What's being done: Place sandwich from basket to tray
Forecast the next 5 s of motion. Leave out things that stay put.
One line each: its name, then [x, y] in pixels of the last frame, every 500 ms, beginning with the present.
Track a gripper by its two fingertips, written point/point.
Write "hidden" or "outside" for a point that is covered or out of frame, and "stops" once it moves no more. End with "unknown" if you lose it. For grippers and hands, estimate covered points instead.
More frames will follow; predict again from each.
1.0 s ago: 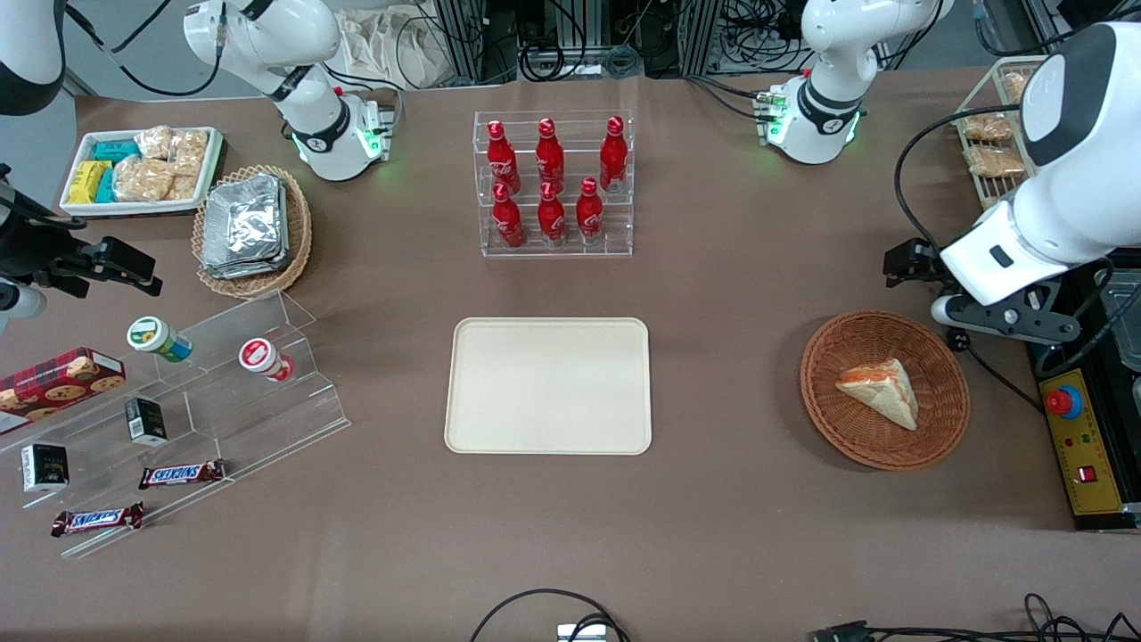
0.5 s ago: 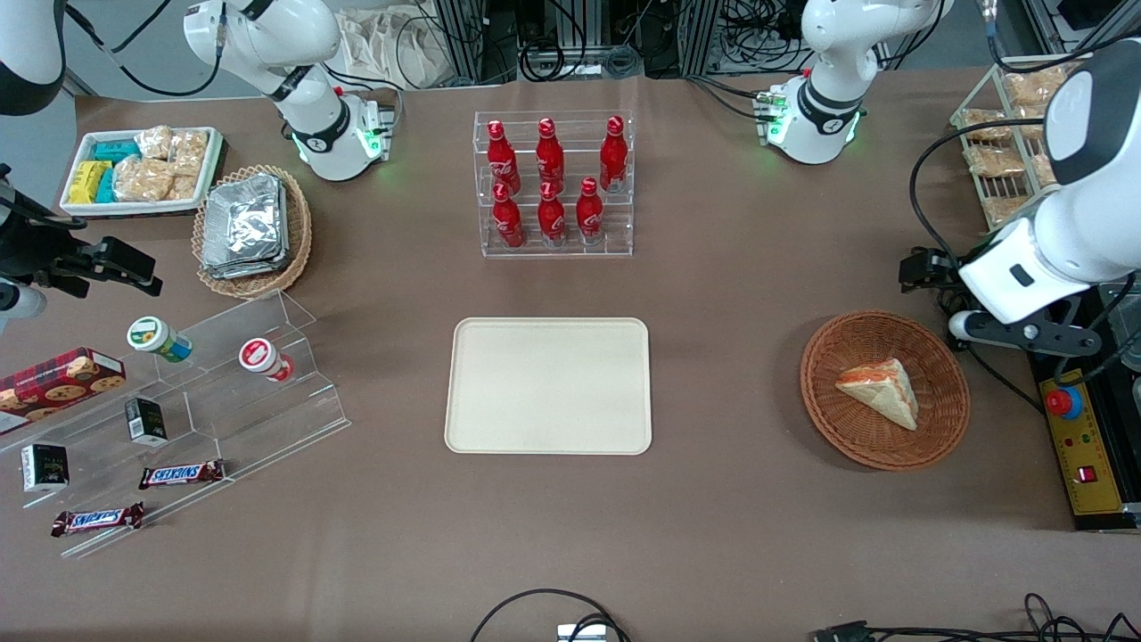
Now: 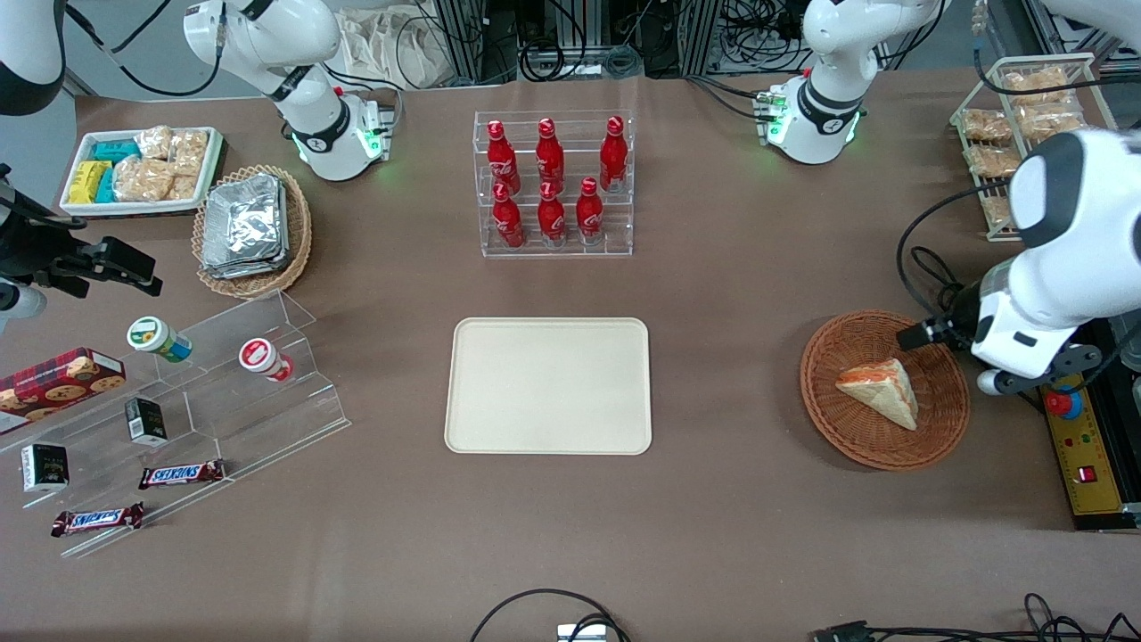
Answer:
triangular sandwich: [882, 391] [882, 391] [882, 391] [882, 391] [882, 391] [882, 391] [878, 397] [867, 393] [758, 374] [651, 388] [625, 406]
gripper: [904, 342]/[960, 324] [901, 368]/[937, 335] [885, 378]/[916, 345] [880, 385]/[908, 350] [880, 387]/[910, 351] [866, 403]/[895, 369] [871, 397]/[884, 384] [869, 387]/[878, 380] [754, 360]/[765, 356] [648, 363]/[657, 363] [620, 389]/[631, 388]

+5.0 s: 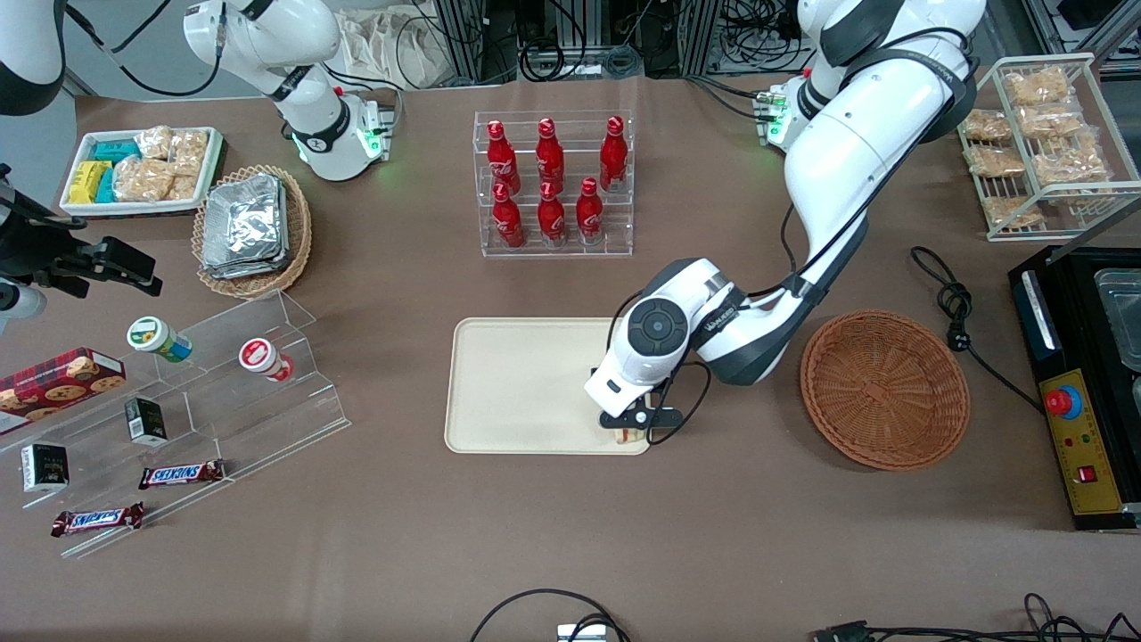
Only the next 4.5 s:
gripper: [621, 389]/[631, 388] [605, 386]/[637, 385] [630, 392]/[683, 388] [739, 373]/[796, 358] [863, 329]/[920, 309] [895, 310]/[951, 293] [870, 310]/[929, 296] [939, 300]/[1009, 290] [962, 303]/[1035, 292] [908, 294]/[977, 284]

